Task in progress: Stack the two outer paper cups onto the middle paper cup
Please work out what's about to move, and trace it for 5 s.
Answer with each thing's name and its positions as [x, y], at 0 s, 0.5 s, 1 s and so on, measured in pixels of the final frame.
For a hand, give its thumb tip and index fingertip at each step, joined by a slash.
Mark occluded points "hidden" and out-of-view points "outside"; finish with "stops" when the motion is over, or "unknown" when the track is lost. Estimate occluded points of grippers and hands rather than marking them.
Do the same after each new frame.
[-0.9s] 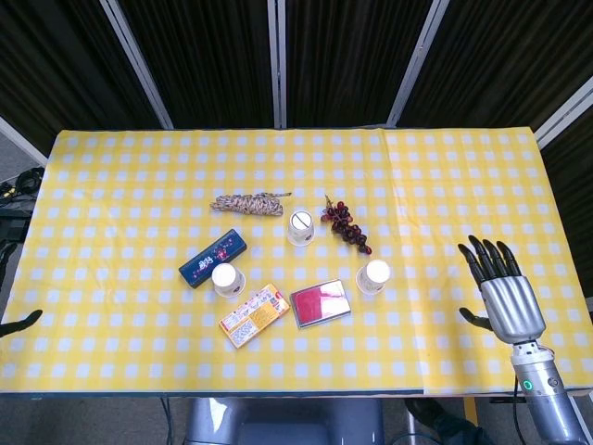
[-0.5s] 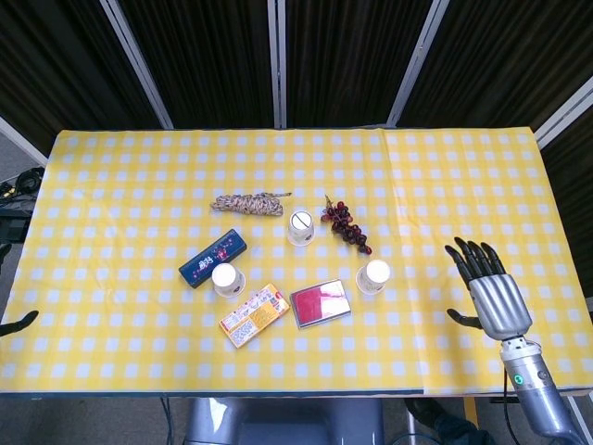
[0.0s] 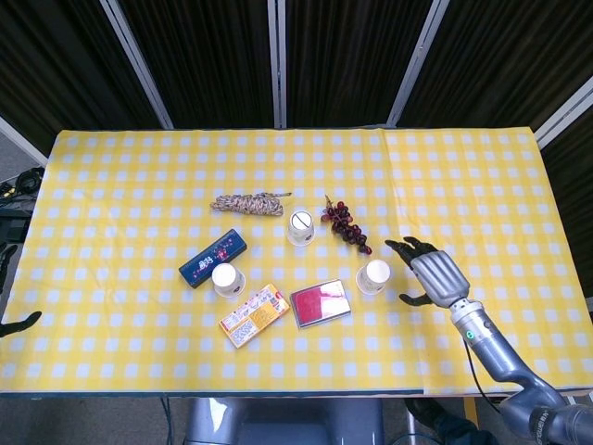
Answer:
white paper cup: [372, 277] [372, 277] [369, 276] [346, 234] [316, 216] [309, 216] [302, 223] [300, 227] stops
left robot hand: [40, 312]/[16, 246] [41, 312]/[18, 246] [41, 312]/[18, 246] [38, 311]/[13, 245] [35, 310]/[9, 245] [33, 310]/[7, 244] [31, 310]/[4, 244] [39, 307]/[16, 240] [100, 292]/[99, 227] [177, 292]/[204, 241] [210, 295]/[240, 258]
right robot hand: [400, 296]/[385, 242] [383, 290]/[369, 245] [374, 284]/[363, 256] [353, 243]/[343, 215] [320, 223]/[311, 196] [312, 223]/[303, 195] [309, 231]/[294, 185] [362, 245]/[345, 185] [430, 281]/[420, 218] [460, 300]/[459, 235] [467, 300]/[470, 233]

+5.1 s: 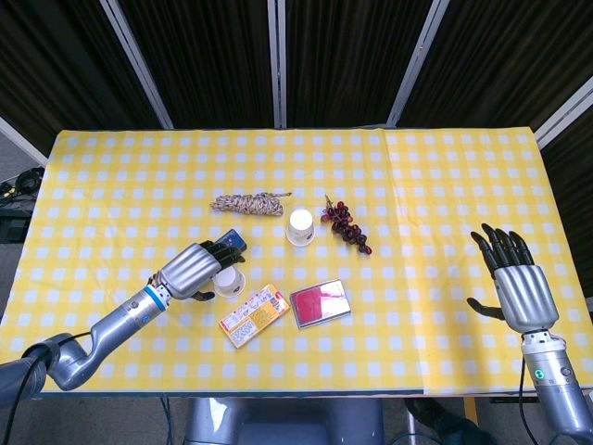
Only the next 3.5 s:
white paper cup: [228, 280] [227, 282] [231, 268] [254, 230] [281, 218] [296, 218] [300, 224] [300, 224]
left robot hand: [214, 295]/[245, 261] [219, 291]/[237, 270] [223, 278]/[236, 257] [248, 242]/[259, 217] [276, 228]/[286, 204] [289, 226]/[302, 196] [277, 229]/[302, 172] [241, 227]/[259, 168]
right robot hand: [468, 299]/[472, 233] [471, 299]/[475, 232] [472, 297]/[478, 230] [476, 296]/[484, 228] [484, 293]/[496, 225] stops

